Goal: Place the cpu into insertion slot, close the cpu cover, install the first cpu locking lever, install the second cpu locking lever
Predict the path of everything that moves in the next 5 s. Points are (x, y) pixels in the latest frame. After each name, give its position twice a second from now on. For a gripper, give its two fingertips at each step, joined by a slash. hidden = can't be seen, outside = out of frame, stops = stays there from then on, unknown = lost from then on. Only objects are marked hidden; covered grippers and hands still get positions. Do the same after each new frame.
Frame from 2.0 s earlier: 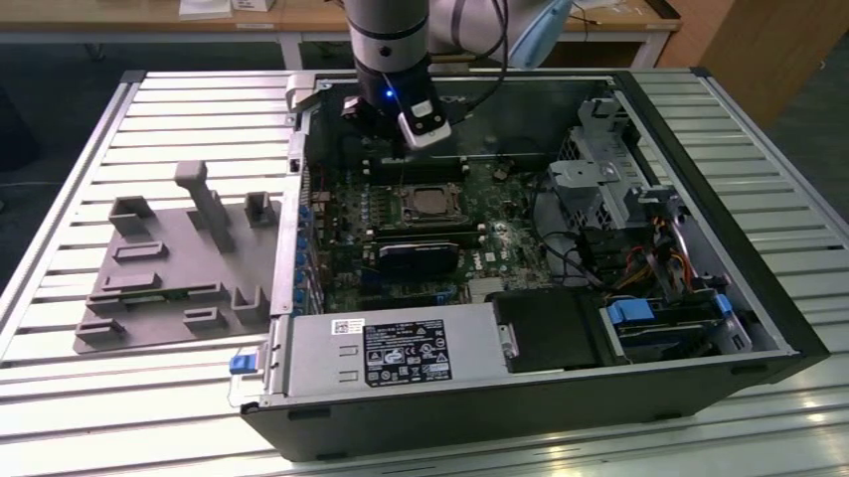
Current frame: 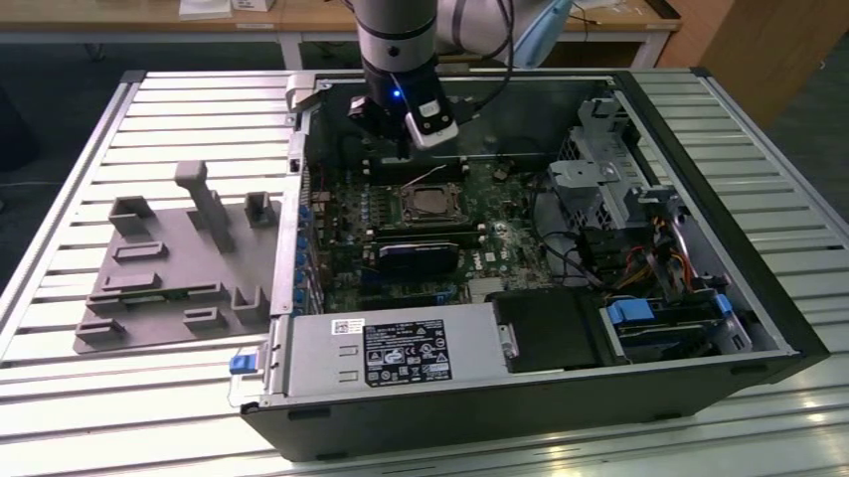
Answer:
gripper: (405, 159)/(405, 159) (407, 160)/(407, 160) (412, 161)/(412, 161) (416, 162)/(416, 162) (419, 163)/(419, 163) (421, 167)/(421, 167) (424, 171)/(424, 171) (426, 175)/(426, 175) (427, 176)/(427, 176) stops

